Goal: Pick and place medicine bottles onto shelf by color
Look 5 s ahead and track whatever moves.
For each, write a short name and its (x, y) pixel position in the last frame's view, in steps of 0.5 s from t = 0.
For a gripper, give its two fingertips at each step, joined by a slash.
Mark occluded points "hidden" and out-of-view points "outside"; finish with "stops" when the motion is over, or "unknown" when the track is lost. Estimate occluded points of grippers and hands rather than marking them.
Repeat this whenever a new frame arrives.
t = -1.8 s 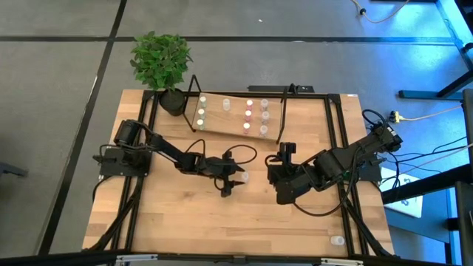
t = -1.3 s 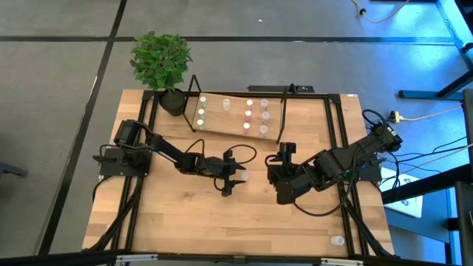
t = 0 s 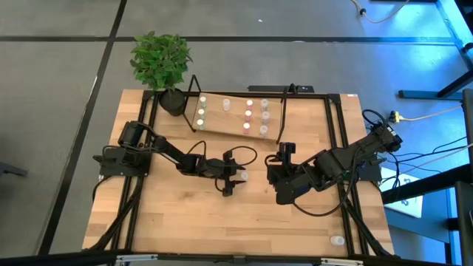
white medicine bottle: (245, 178) (245, 177) (245, 176) (242, 168) (233, 141) (227, 124) (225, 117) stops
robot's left gripper: (245, 170)/(246, 181) (245, 170)/(246, 181) (245, 173)/(246, 178) (246, 169)/(247, 174) (233, 137)/(236, 142) (226, 120)/(230, 123) (224, 115)/(228, 118) stops
robot's right gripper: (269, 178)/(270, 162) (268, 176)/(269, 160) (267, 176)/(269, 160) (267, 176)/(269, 160) (265, 173)/(267, 157) (263, 169)/(266, 153) (262, 168)/(266, 152) (261, 164)/(267, 149) (263, 176)/(266, 160) (265, 184)/(267, 168) (265, 184)/(267, 167)

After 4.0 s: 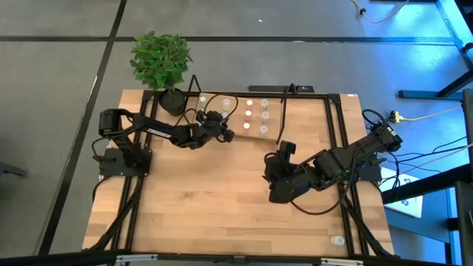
green bottle with white cap: (200, 125) hidden hidden hidden hidden (199, 159) stops

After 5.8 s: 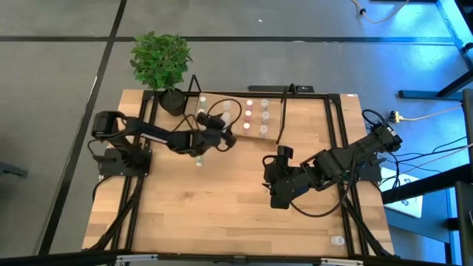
robot's left gripper: (224, 114)/(233, 121) (211, 138)/(220, 146) (201, 160)/(211, 164) (193, 162)/(203, 165) (194, 162)/(204, 165) (195, 161)/(206, 164) (194, 161)/(205, 164) (194, 161)/(205, 164) (196, 161)/(202, 163) (193, 165)/(197, 167) (187, 171)/(190, 173)

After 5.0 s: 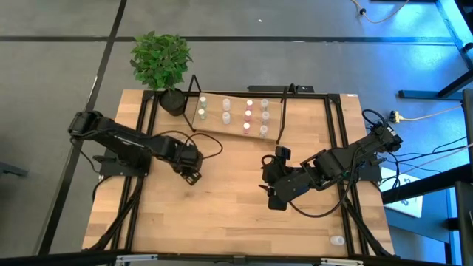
green bottle with white cap: hidden (184, 179) (180, 184) (177, 188) (176, 191) (179, 194) (180, 195) (180, 195) hidden hidden hidden
robot's left gripper: (187, 171)/(190, 173) (184, 182)/(187, 184) (178, 190)/(181, 191) (175, 191)/(178, 193) (175, 192)/(178, 194) (175, 190)/(180, 194) (175, 185)/(182, 190) (175, 180)/(183, 187) (170, 184)/(182, 194) (172, 189)/(183, 199) (170, 192)/(182, 203)

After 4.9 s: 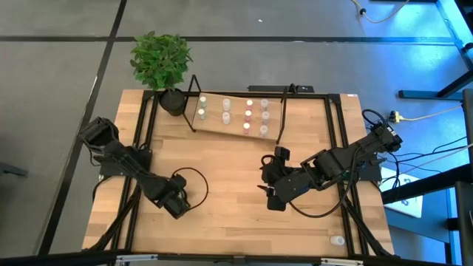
green bottle with white cap: hidden hidden hidden hidden hidden hidden (174, 194) (172, 196) (168, 198) (163, 201) (163, 201)
robot's left gripper: (170, 192)/(181, 203) (171, 192)/(183, 203) (172, 193)/(182, 202) (175, 193)/(181, 199) (176, 197)/(179, 200) (176, 199)/(179, 203) (173, 197)/(175, 200) (164, 202)/(167, 205) (162, 202)/(165, 205) stops

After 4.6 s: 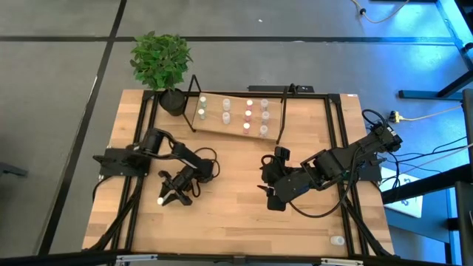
robot's left gripper: (159, 202)/(162, 205) (160, 200)/(163, 204) (160, 200)/(164, 205) (159, 199)/(165, 206) (159, 198)/(166, 206) (160, 195)/(167, 204) (169, 190)/(173, 200) (179, 175)/(184, 186) (167, 190)/(174, 200) (163, 194)/(173, 206) (158, 193)/(171, 208)

